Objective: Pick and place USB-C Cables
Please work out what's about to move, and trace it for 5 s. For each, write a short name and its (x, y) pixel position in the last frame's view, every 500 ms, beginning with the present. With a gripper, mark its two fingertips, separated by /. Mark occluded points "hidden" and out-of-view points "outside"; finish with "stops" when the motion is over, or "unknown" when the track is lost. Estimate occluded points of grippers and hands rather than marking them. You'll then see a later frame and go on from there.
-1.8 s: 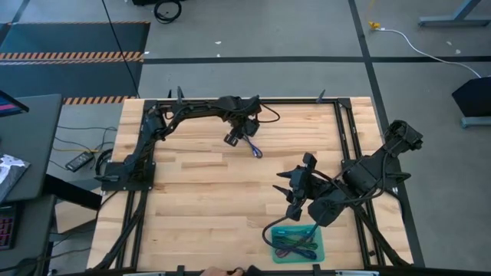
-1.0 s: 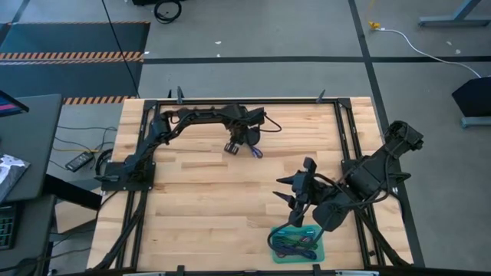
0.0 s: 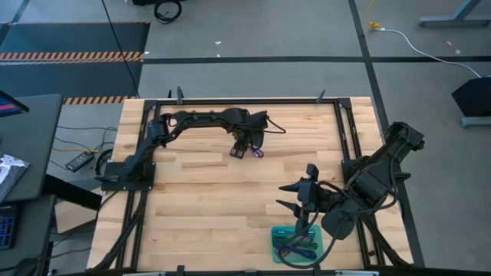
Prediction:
purple coiled USB-C cable: (252, 146) (255, 146) (262, 157) (271, 183) (273, 199) (274, 201) (278, 208) (287, 227) (295, 241) (297, 242) (294, 238)
robot's left gripper: (247, 139)/(245, 147) (242, 147)/(242, 149) (255, 157)/(255, 158) (267, 186)/(267, 187) (271, 200)/(271, 201) (271, 202)/(271, 203) (256, 182)/(254, 191) (225, 184)/(224, 194) (221, 196)/(220, 206) stops
robot's right gripper: (277, 201)/(279, 189) (276, 201)/(278, 189) (283, 197)/(286, 186) (295, 197)/(301, 185) (275, 211)/(279, 198) (264, 202)/(268, 190) (269, 199)/(269, 198) (283, 239)/(283, 238) (296, 246)/(296, 245) (294, 251)/(294, 240) (294, 232)/(294, 221)

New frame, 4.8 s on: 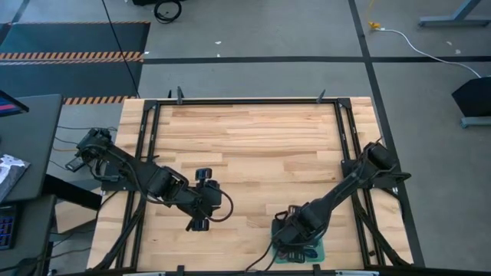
purple coiled USB-C cable: (297, 242) (290, 233) (284, 223) (277, 214) (259, 180) (253, 170) (249, 167) (249, 165) stops
teal plastic tray with cables: (297, 244) (290, 235) (284, 226) (277, 217) (259, 184) (252, 174) (248, 171) (248, 169) stops
robot's right gripper: (291, 247)/(291, 235) (297, 226)/(298, 216) (297, 221)/(298, 216) (279, 204)/(279, 203) (261, 171)/(261, 171) (254, 162)/(254, 162) (248, 160)/(248, 160) (249, 157)/(249, 157) stops

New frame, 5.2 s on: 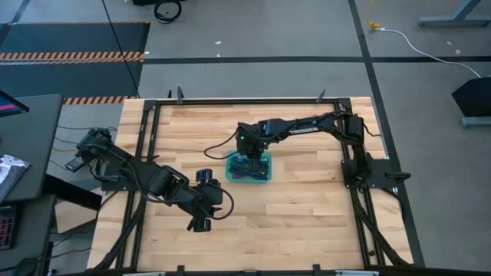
robot's left gripper: (221, 199)/(221, 208) (221, 199)/(221, 209) (221, 199)/(220, 209) (219, 199)/(219, 209) (219, 199)/(219, 209) (214, 194)/(214, 203) (238, 188)/(237, 198) (228, 148)/(229, 158) (198, 151)/(198, 160) (192, 151)/(192, 160) (190, 151)/(190, 159)
robot's right gripper: (248, 157)/(248, 154) (248, 155)/(248, 153) (247, 155)/(247, 152) (248, 156)/(248, 154) (247, 155)/(248, 153) (252, 153)/(252, 150) (270, 152)/(271, 149) (291, 161)/(291, 158) (299, 165)/(298, 162) (298, 168)/(298, 165) (300, 173)/(300, 170)

